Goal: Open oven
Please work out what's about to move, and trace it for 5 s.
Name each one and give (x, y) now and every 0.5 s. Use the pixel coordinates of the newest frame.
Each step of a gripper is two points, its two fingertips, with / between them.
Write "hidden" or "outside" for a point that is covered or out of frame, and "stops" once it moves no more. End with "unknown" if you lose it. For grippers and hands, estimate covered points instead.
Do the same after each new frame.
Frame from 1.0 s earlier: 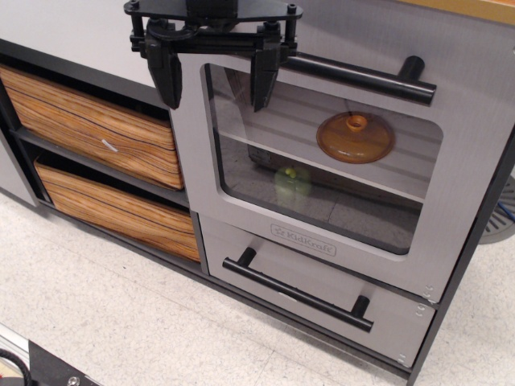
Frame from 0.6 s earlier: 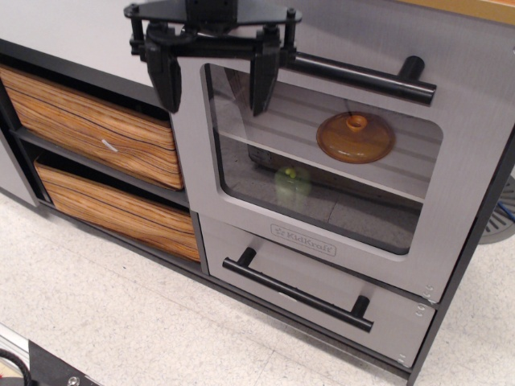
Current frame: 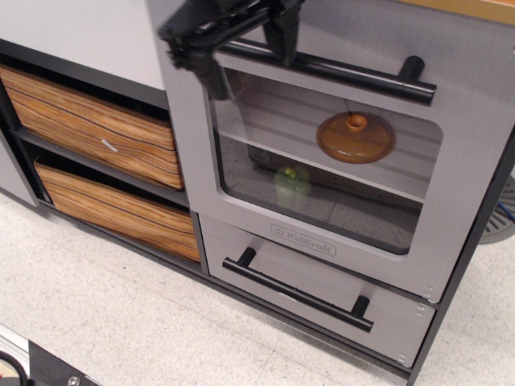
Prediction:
gray oven door with window and black handle: (324, 133) (324, 133) (316, 138) (301, 147) (308, 141) (315, 137) (316, 137) (314, 137) (312, 139) (296, 155) (284, 189)
black robot gripper: (224, 100)/(287, 66) (243, 101)/(298, 58) (241, 117)/(296, 73) (227, 132)/(289, 86) (194, 80)/(270, 35) (106, 150)/(178, 114) (49, 111)/(105, 72) (49, 59)/(93, 19) (57, 45)/(102, 7) (73, 78)/(129, 42) (79, 128)/(163, 104)

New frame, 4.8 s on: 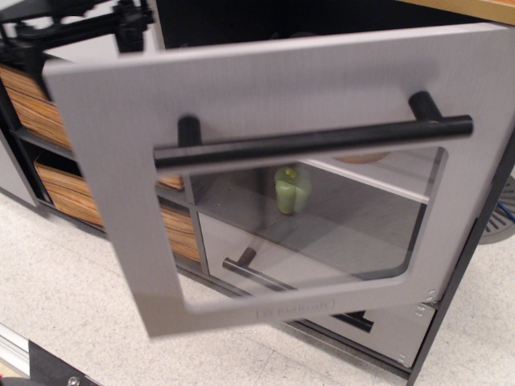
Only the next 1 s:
gray oven door with window and black handle: (282, 175) (288, 210) (294, 245)
black robot gripper: (52, 109)/(135, 83) (119, 157)/(205, 135) (186, 206)/(275, 187)

